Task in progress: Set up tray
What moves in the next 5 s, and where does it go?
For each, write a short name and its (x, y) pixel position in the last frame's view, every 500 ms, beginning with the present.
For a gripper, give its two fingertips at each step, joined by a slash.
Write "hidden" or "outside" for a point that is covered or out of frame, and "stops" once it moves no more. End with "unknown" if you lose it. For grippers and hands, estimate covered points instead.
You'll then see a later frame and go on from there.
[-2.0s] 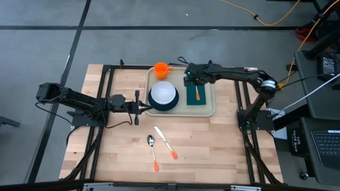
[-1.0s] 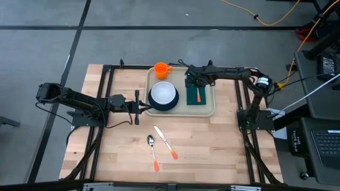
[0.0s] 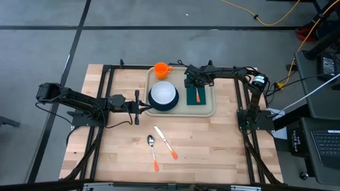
robot's left gripper: (153, 107)/(153, 107) (153, 107)/(153, 107) (154, 108)/(154, 108) (154, 108)/(154, 108) (154, 108)/(154, 108) (154, 108)/(154, 108) (153, 108)/(153, 108) (153, 109)/(153, 109) (153, 109)/(153, 109) (153, 109)/(153, 109) (152, 117)/(152, 117)
robot's right gripper: (196, 86)/(197, 86) (196, 85)/(197, 85) (196, 85)/(196, 85) (196, 86)/(196, 86) (195, 87)/(196, 86) (194, 87)/(197, 87) (193, 86)/(196, 86) (199, 84)/(202, 84) (193, 84)/(197, 83) (183, 102)/(186, 99) (179, 123)/(181, 121)

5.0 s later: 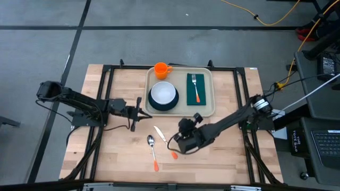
robot's left gripper: (152, 117)/(152, 117) (150, 124)/(150, 124) (150, 124)/(150, 124) (149, 127)/(149, 127) (142, 130)/(142, 130) (142, 133)/(142, 133) (142, 131)/(142, 133) (144, 131)/(144, 137) (147, 132)/(147, 136) (147, 133)/(148, 137) (149, 134)/(149, 139)
robot's right gripper: (179, 123)/(181, 121) (179, 128)/(179, 128) (180, 125)/(180, 124) (179, 121)/(179, 120) stops

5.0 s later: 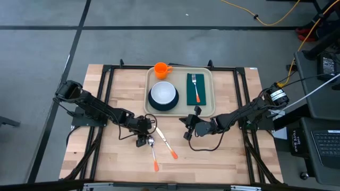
spoon with orange handle: (153, 152) (153, 152) (153, 152) (152, 155) (155, 144) (158, 132) (162, 121) (165, 110) (166, 102) (167, 93) (168, 88)
robot's left gripper: (149, 134)/(149, 139) (149, 136)/(149, 139) (149, 137)/(149, 139) (151, 139)/(151, 139) (152, 133)/(152, 133) (154, 118)/(154, 118) (155, 108)/(155, 108) (156, 99)/(156, 99) (157, 89)/(157, 89) (156, 83)/(156, 83) (156, 82)/(156, 82)
robot's right gripper: (179, 119)/(179, 119) (179, 119)/(179, 119) (179, 119)/(179, 119) (179, 119)/(179, 119) (179, 119)/(179, 119) (179, 119)/(179, 119) (179, 119)/(179, 119) (177, 113)/(177, 112) (172, 107)/(172, 106) (169, 102)/(172, 98) (165, 96)/(168, 92)

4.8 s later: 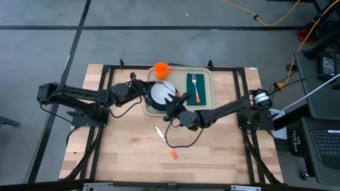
spoon with orange handle: (168, 88) (168, 88) (168, 88) (168, 89) (168, 88) (168, 88) (168, 88) (167, 89) (168, 90) (174, 89) (176, 89)
robot's left gripper: (156, 82)/(156, 82) (156, 82)/(156, 82) (156, 81)/(156, 81) (156, 81)/(156, 81) (155, 80)/(155, 80) (156, 81)/(156, 81) (156, 81)/(156, 81) (156, 83)/(157, 86) (152, 90)/(154, 95) (143, 96)/(144, 99) (139, 101)/(139, 101)
robot's right gripper: (165, 98)/(168, 94) (166, 92)/(169, 89) (167, 88)/(170, 85) (168, 86)/(171, 83) (168, 85)/(169, 85) (168, 85)/(169, 85) (168, 85)/(169, 85) (168, 85)/(169, 85) (168, 86)/(168, 86) (177, 90)/(177, 90) (177, 94)/(178, 94)

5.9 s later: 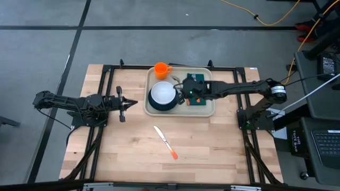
spoon with orange handle: (181, 89) (190, 86) stops
robot's right gripper: (180, 91)/(181, 90) (187, 87)/(188, 87) (187, 89)/(187, 89) stops

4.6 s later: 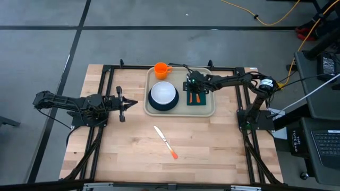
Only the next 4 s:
robot's right gripper: (189, 90)/(189, 90) (189, 89)/(190, 89) (190, 89)/(190, 89) (190, 83)/(191, 83) (187, 82)/(187, 82) (178, 88)/(179, 88) (178, 108)/(178, 108) (179, 130)/(179, 129) (179, 134)/(179, 134)

